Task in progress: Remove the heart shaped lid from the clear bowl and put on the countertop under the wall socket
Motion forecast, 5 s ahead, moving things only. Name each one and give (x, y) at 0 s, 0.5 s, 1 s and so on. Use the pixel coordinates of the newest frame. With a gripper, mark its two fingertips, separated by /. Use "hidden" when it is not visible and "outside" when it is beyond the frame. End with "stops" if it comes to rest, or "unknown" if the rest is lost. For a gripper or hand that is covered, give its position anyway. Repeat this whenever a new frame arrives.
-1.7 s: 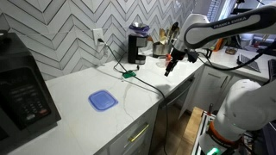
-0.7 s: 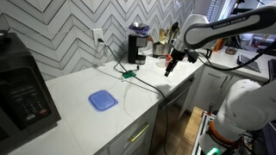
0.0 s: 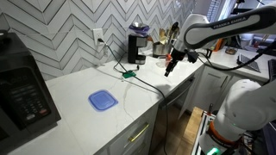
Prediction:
red heart-shaped lid: (169, 60) (169, 60) (169, 60) (169, 60) (169, 60) (169, 60) (169, 60) (169, 60) (168, 60) (168, 58) (169, 54)
gripper: (170, 71)/(166, 76) (170, 71)/(166, 76) (170, 71)/(166, 75) (172, 54)/(166, 58) (176, 50)/(170, 54) (174, 49)/(168, 53) (177, 53)/(169, 55) (176, 54)/(167, 55) (175, 56)/(166, 56) (172, 57)/(168, 57) (173, 48)/(169, 48)

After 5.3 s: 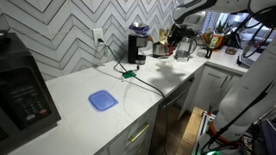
red heart-shaped lid: (169, 50) (165, 59) (162, 61) (151, 63) (145, 63) (132, 62) (115, 60) (102, 55) (99, 63) (102, 75) (104, 76)
gripper: (173, 47)/(169, 47) (168, 55)/(165, 57) (168, 56)/(165, 57) (152, 58)/(150, 61) (147, 58)/(145, 61) (138, 56)/(136, 60) (115, 54)/(115, 60) (102, 48)/(104, 54) (99, 58)/(101, 63) (104, 68)/(105, 75) (98, 69)/(100, 81)

